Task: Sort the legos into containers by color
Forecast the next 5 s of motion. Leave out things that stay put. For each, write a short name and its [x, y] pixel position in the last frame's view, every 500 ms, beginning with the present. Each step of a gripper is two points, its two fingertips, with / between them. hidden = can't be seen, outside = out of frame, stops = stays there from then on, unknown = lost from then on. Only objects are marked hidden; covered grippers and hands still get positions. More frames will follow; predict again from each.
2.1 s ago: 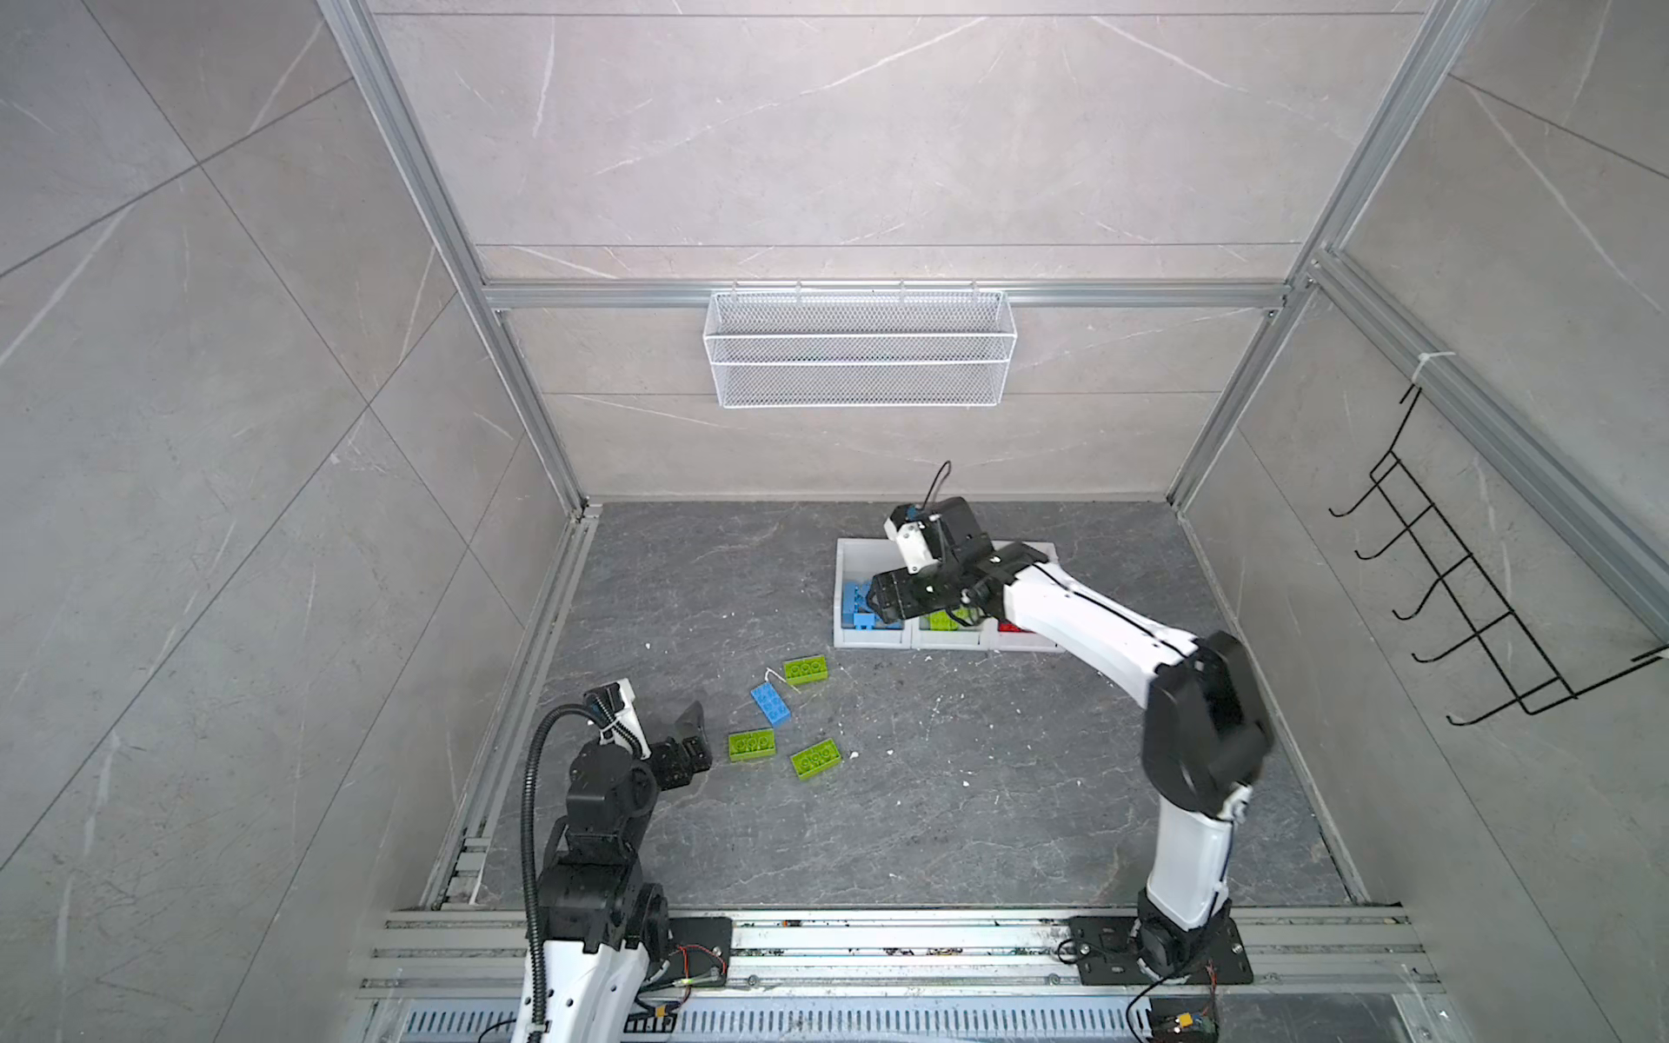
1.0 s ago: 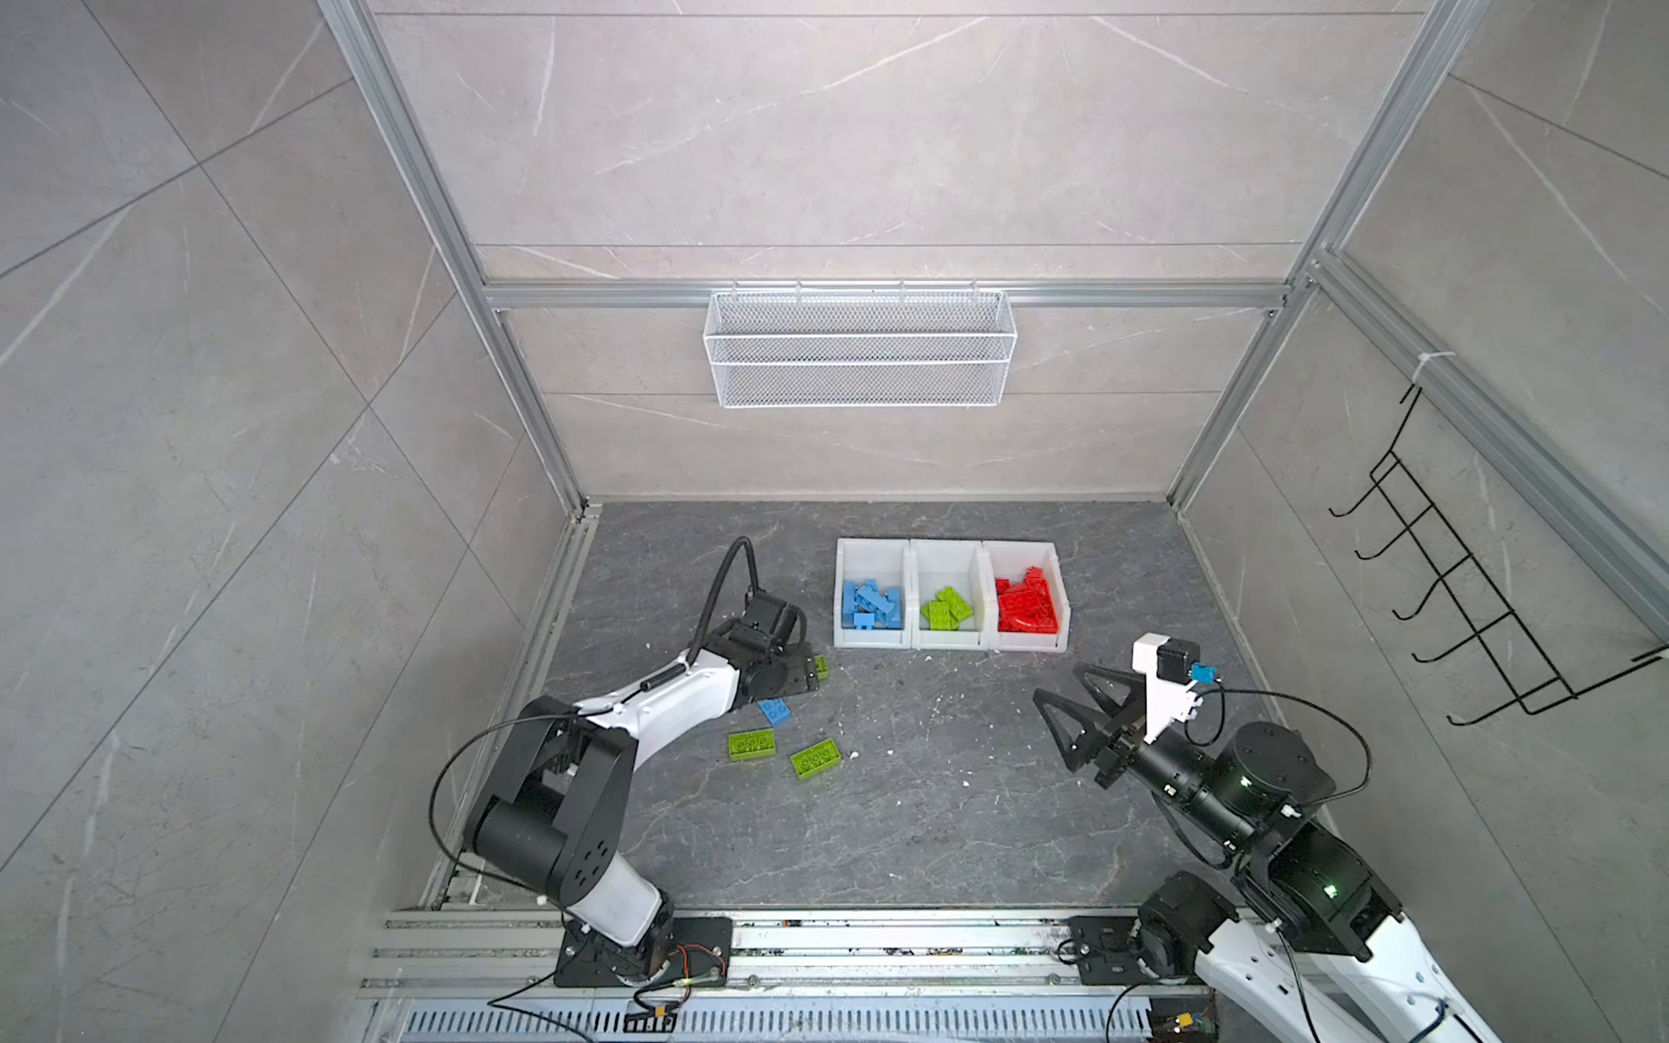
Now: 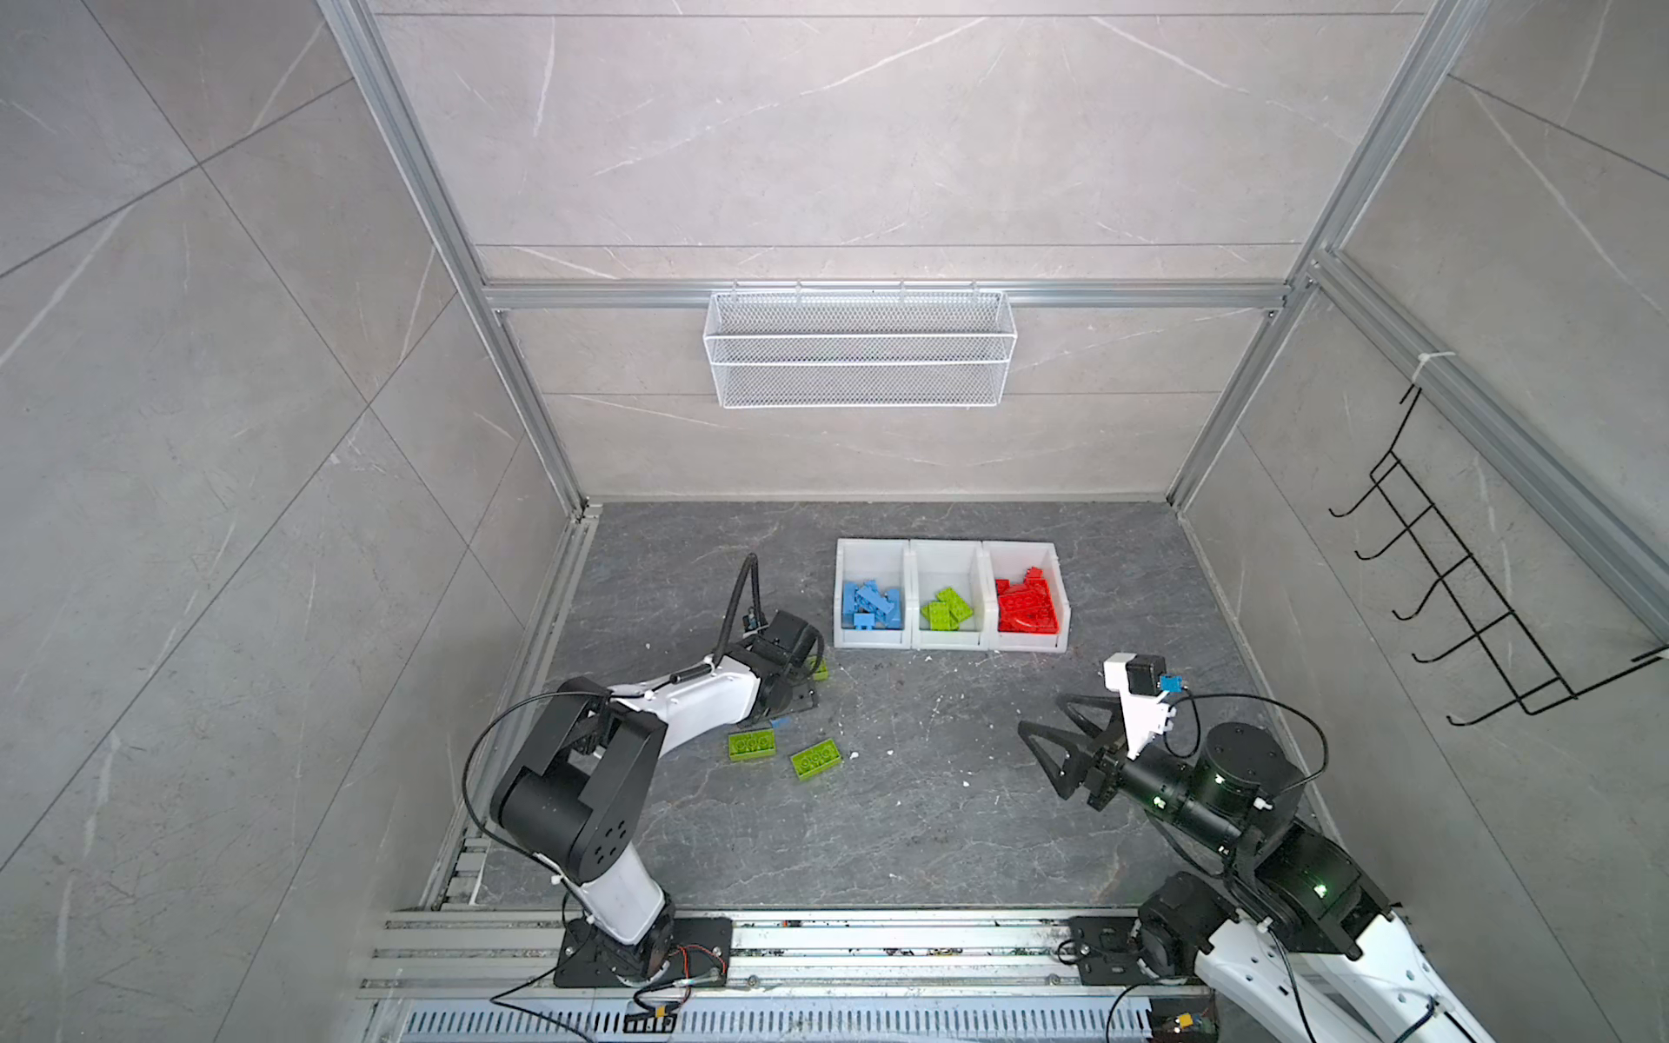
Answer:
blue lego brick: hidden [777, 709] [777, 709] hidden hidden hidden [887, 579] stops
left gripper: [790, 691]/[814, 704] [776, 698]/[798, 706] [791, 675]/[808, 687] [853, 584]/[855, 613] [885, 568]/[897, 581] [876, 571]/[897, 578] [821, 578]/[825, 616] [734, 690]/[745, 734] [718, 716]/[733, 762] stops
right gripper: [1017, 727]/[1067, 798] [1022, 725]/[1067, 798] [1025, 723]/[1067, 795] [1027, 725]/[1067, 795] [1034, 727]/[1071, 800] [1024, 729]/[1064, 797] [996, 726]/[1035, 782] [867, 756]/[899, 798] [787, 752]/[813, 796] stops

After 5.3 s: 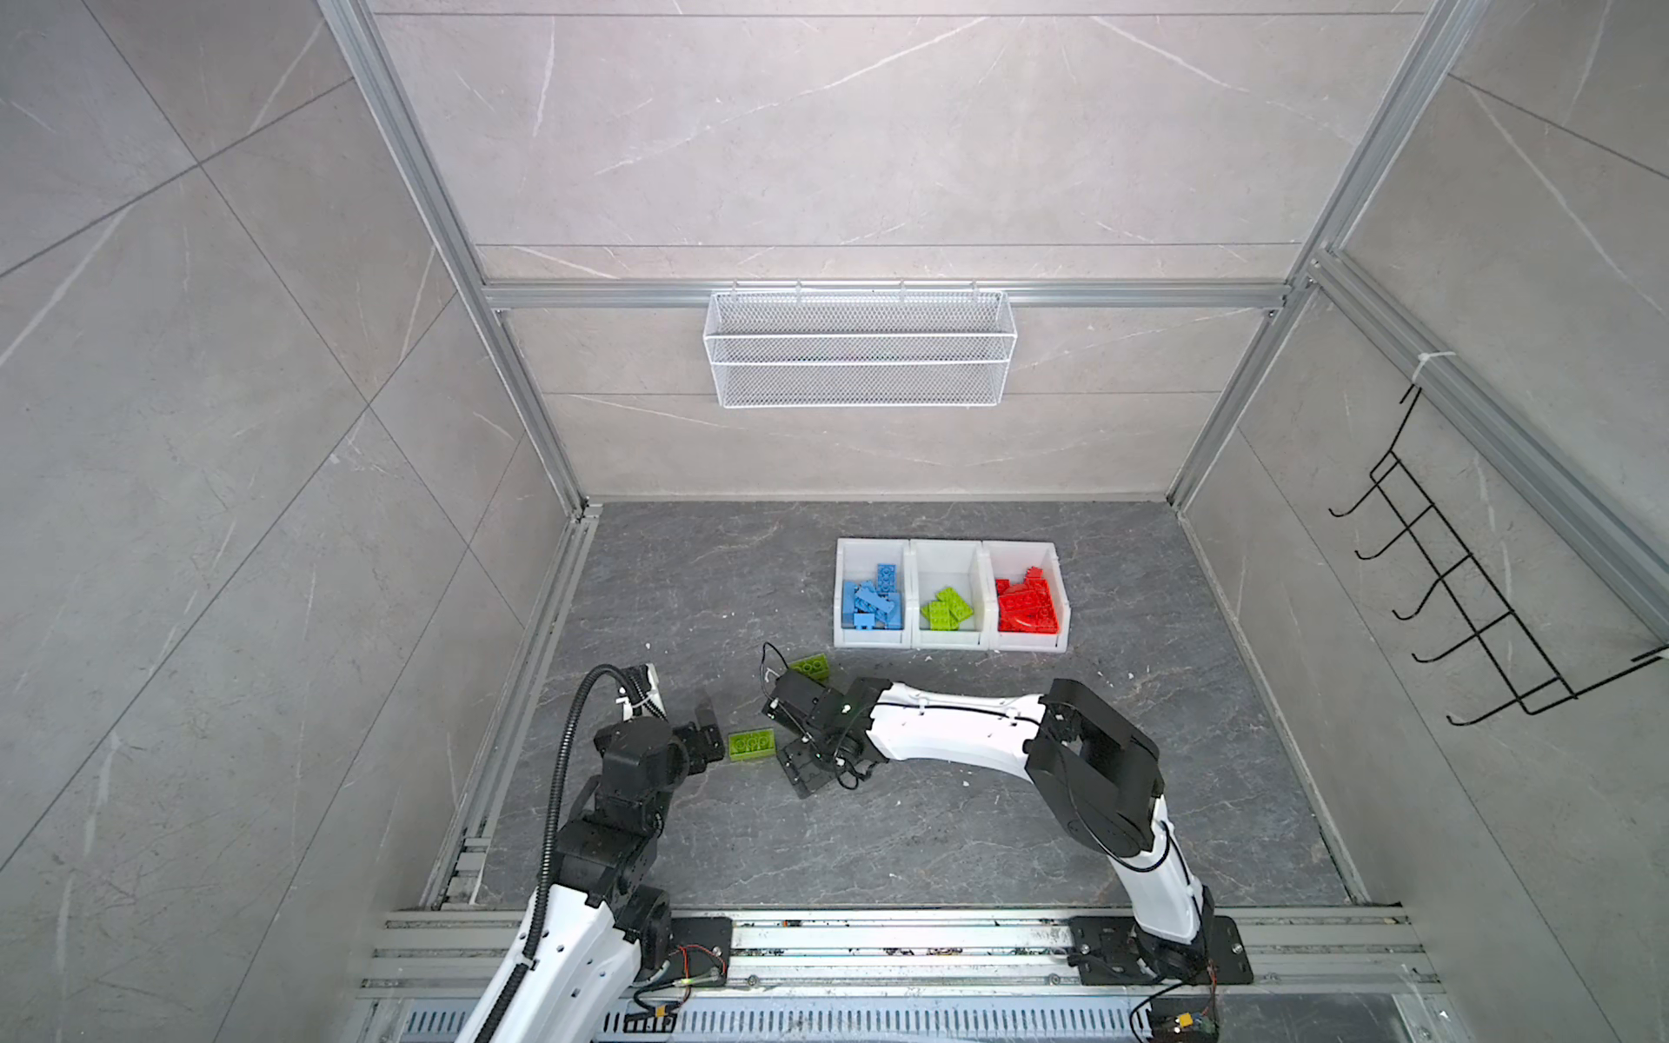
green lego brick: [751, 743] [751, 743] [751, 743] [751, 743] [751, 743] [751, 743] [751, 743] [749, 737] [813, 654] [913, 583] [944, 577]
right gripper: [777, 754]/[803, 795] [845, 677]/[864, 712] [910, 601]/[922, 630] [921, 568]/[929, 599] [859, 624]/[884, 656] [778, 716]/[811, 741] [745, 756]/[781, 778] [747, 749]/[786, 770] [811, 670]/[848, 698] [908, 598]/[928, 626] [943, 586]/[954, 615]

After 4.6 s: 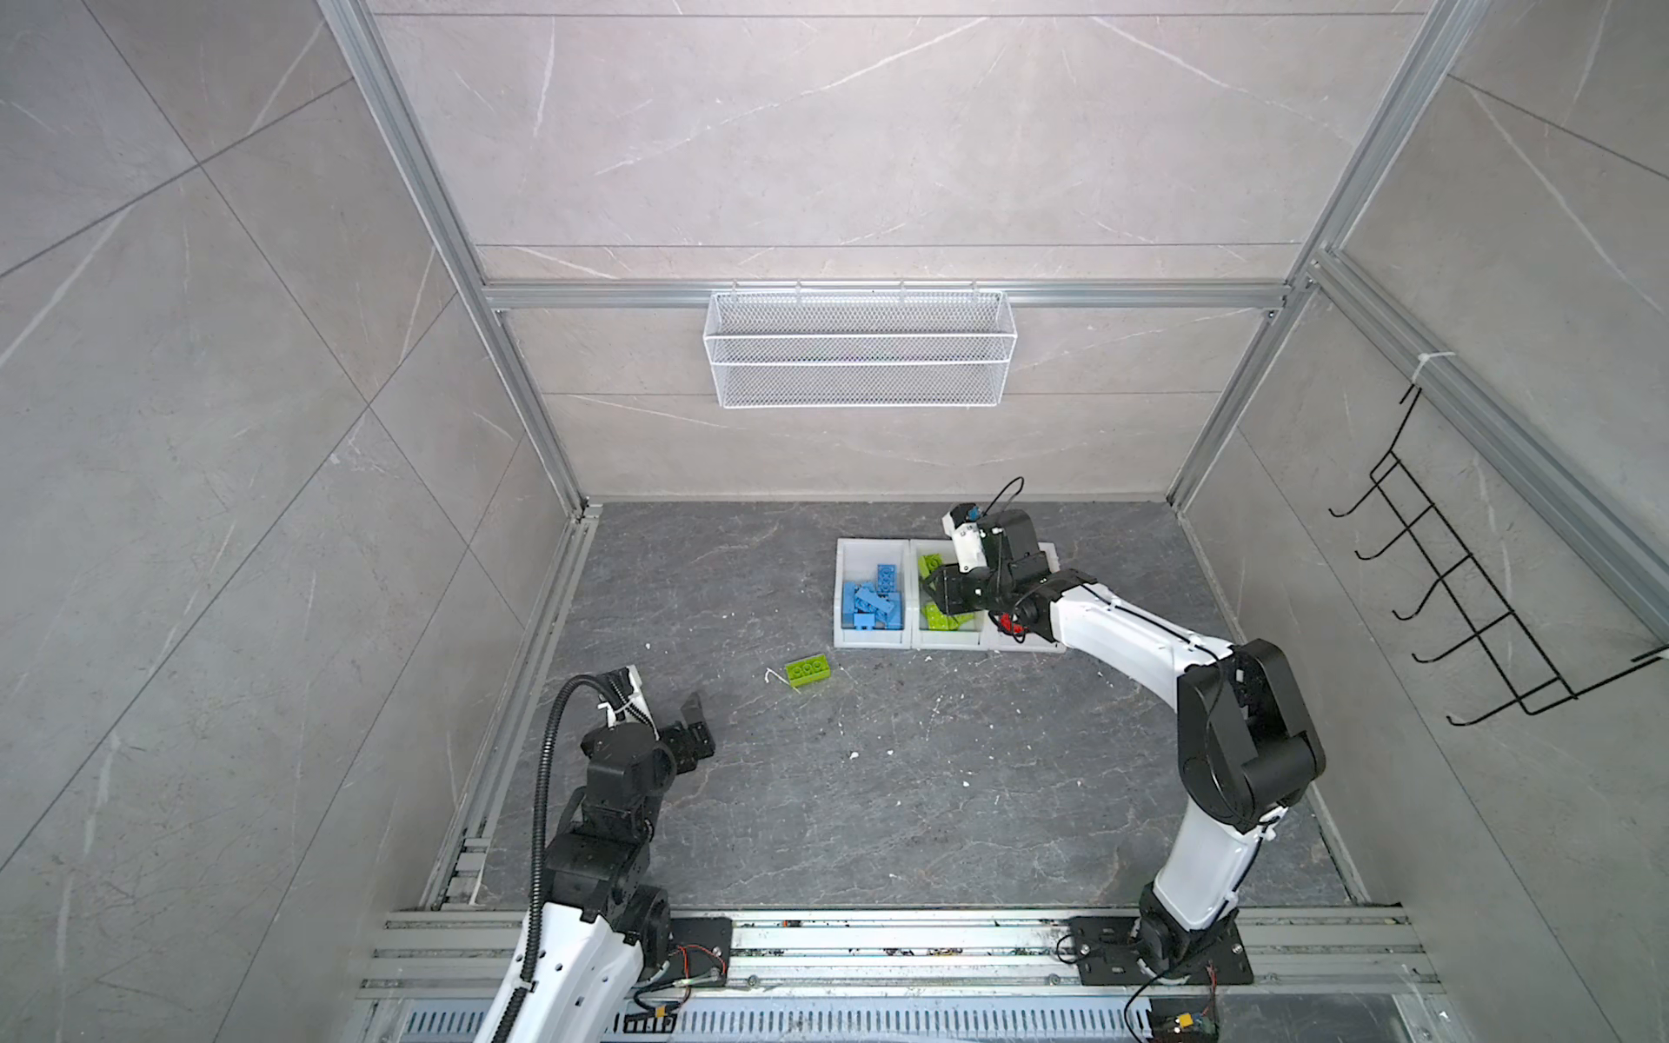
green lego brick: [806, 670] [806, 670] [806, 670] [806, 670] hidden hidden hidden hidden [947, 589] stops
left gripper: [699, 701]/[714, 751] [699, 701]/[714, 751] [701, 707]/[717, 754] [701, 707]/[717, 754] [699, 704]/[717, 751] [696, 699]/[714, 748] [696, 699]/[714, 748] [696, 699]/[714, 748] [699, 701]/[714, 751] [691, 681]/[709, 727] [662, 681]/[682, 721]
right gripper: [928, 584]/[944, 613] [947, 587]/[957, 615] [916, 600]/[931, 631] [830, 664]/[850, 695] [787, 666]/[804, 706] [767, 668]/[785, 704] [772, 668]/[790, 704] [827, 647]/[842, 683] [913, 576]/[926, 605] [952, 571]/[965, 608] [1022, 625]/[1023, 659]

